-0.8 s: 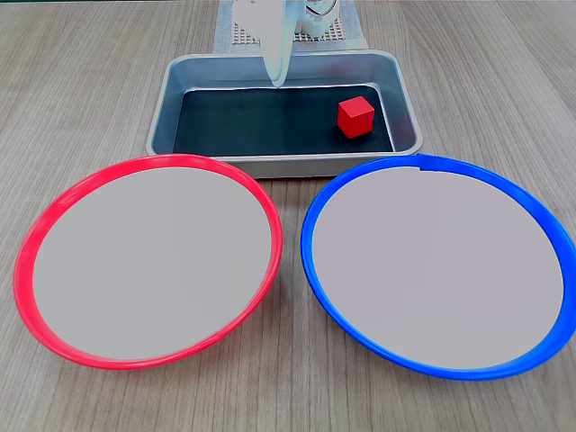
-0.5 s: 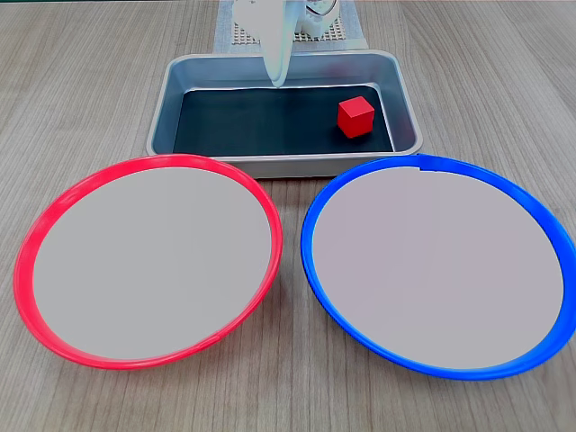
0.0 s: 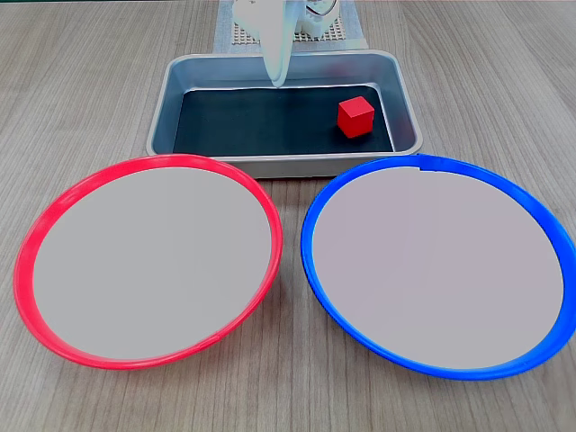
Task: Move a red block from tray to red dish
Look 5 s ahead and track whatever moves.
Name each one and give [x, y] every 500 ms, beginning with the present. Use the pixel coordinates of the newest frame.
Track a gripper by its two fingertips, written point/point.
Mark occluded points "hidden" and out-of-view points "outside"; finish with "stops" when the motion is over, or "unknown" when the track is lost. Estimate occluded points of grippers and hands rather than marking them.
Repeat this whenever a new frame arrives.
red block: [356, 117] [356, 117] [356, 117] [356, 117] [356, 117] [355, 116] [353, 115] [298, 120] [181, 156] [141, 269] [143, 293]
white robot gripper: [277, 85]/[280, 84] [264, 78]/[267, 76] [250, 71]/[254, 68] [311, 77]/[306, 73] [363, 102]/[345, 91] [369, 111]/[348, 93] [363, 115]/[346, 101] [303, 121]/[294, 112] [178, 157]/[184, 148] [136, 267]/[148, 243] outside

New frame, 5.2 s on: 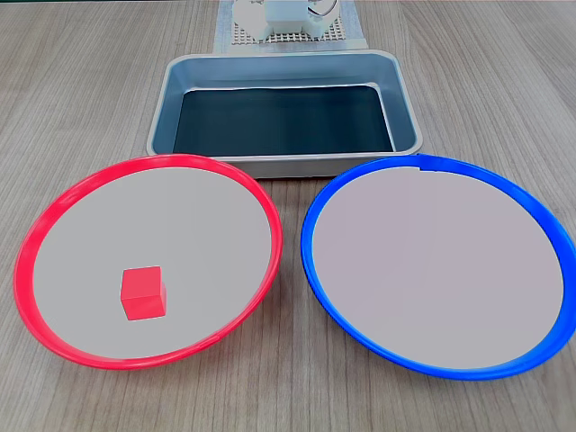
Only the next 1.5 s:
white robot gripper: outside [285, 68]/[287, 73] [282, 77]/[284, 80] [279, 85]/[281, 87]

